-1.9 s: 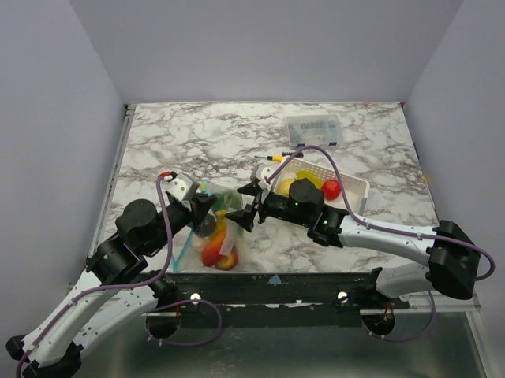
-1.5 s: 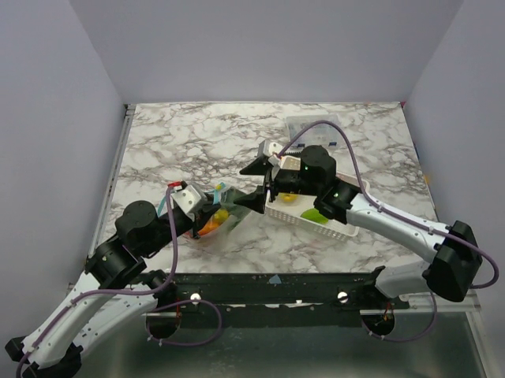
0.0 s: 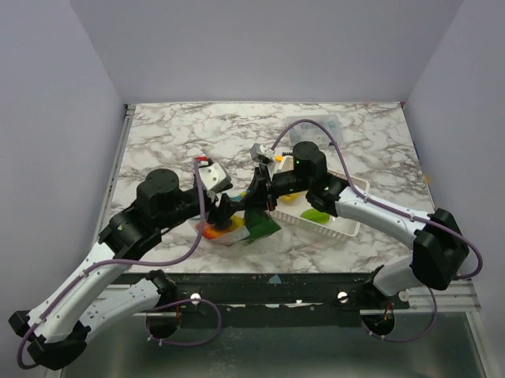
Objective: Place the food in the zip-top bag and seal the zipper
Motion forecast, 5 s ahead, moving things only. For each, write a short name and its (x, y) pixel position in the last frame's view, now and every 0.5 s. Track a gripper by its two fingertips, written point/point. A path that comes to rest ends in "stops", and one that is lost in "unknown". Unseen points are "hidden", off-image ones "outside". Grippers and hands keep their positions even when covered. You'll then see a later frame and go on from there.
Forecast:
clear zip-top bag of toy food: (236, 222) (239, 223) (240, 223) (241, 223) (242, 224) (248, 224) (246, 231) (237, 228) (229, 226) stops
robot's left gripper: (234, 187)/(244, 203) (241, 197)/(241, 198) (235, 188)/(245, 203) (243, 190)/(245, 195) (243, 193)/(244, 193) (233, 188)/(243, 205) (239, 201)/(242, 209) stops
robot's right gripper: (235, 208)/(235, 208) (238, 210)/(237, 203) (237, 207)/(237, 207) (237, 206)/(237, 206) (240, 207)/(240, 207) (240, 203)/(240, 203) (242, 208)/(242, 208) (239, 205)/(238, 196) (236, 194)/(235, 185) (238, 198)/(237, 189) (237, 199)/(237, 195)

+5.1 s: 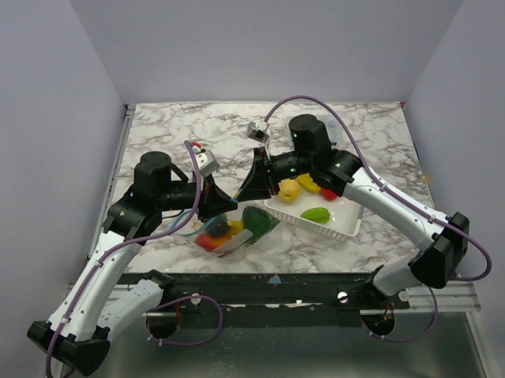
clear zip-top bag of toy food: (227, 227) (227, 227) (226, 227) (227, 226) (228, 225) (222, 221) (217, 217) (224, 220) stops
robot's right gripper: (237, 199)/(237, 195) (236, 196)/(236, 195) (233, 196)/(233, 196) (229, 204)/(230, 197) (240, 197)/(241, 182) (236, 200)/(236, 185) (247, 216)/(250, 189) (244, 205)/(244, 188) (242, 207)/(242, 198) (240, 205)/(240, 205) (239, 203)/(239, 203)

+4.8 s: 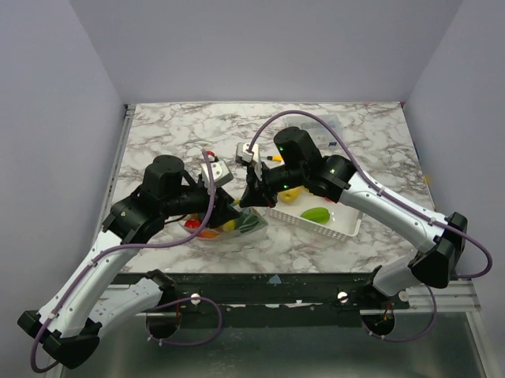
clear zip-top bag of toy food: (223, 220) (224, 220) (224, 218) (220, 221) (216, 229) (218, 227) (218, 226) (218, 223) (213, 208) (217, 195) (219, 180)
robot's left gripper: (235, 202)/(241, 213) (240, 198)/(243, 204) (238, 197)/(239, 198) (235, 193)/(235, 194) (224, 203)/(225, 204) (229, 203)/(229, 204) (230, 202)/(231, 203) (226, 193)/(227, 194) (216, 188)/(217, 189) (210, 191)/(211, 192) (200, 189)/(212, 198)
robot's right gripper: (239, 205)/(239, 205) (239, 203)/(239, 203) (238, 196)/(238, 196) (244, 183)/(244, 183) (244, 188)/(246, 185) (233, 200)/(231, 178) (232, 205)/(231, 202) (227, 188)/(227, 188) (228, 162)/(228, 162) (237, 143)/(237, 143) (243, 141)/(243, 141)

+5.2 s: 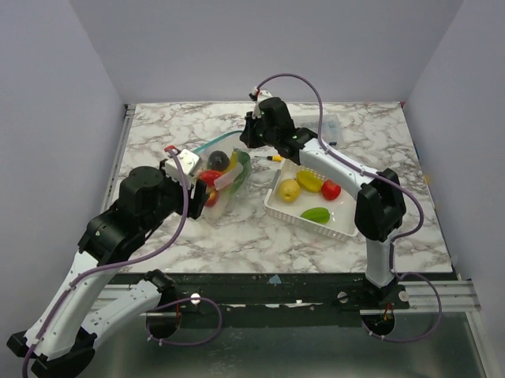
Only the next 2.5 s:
robot's left gripper: (190, 182)/(209, 193) (169, 175)/(194, 186) (164, 170)/(191, 181) (144, 163)/(180, 171) (115, 163)/(154, 164) unknown
robot's right gripper: (240, 139)/(240, 139) (236, 138)/(244, 138) (253, 146)/(275, 141) (293, 152)/(322, 145) (346, 158)/(376, 152) unknown

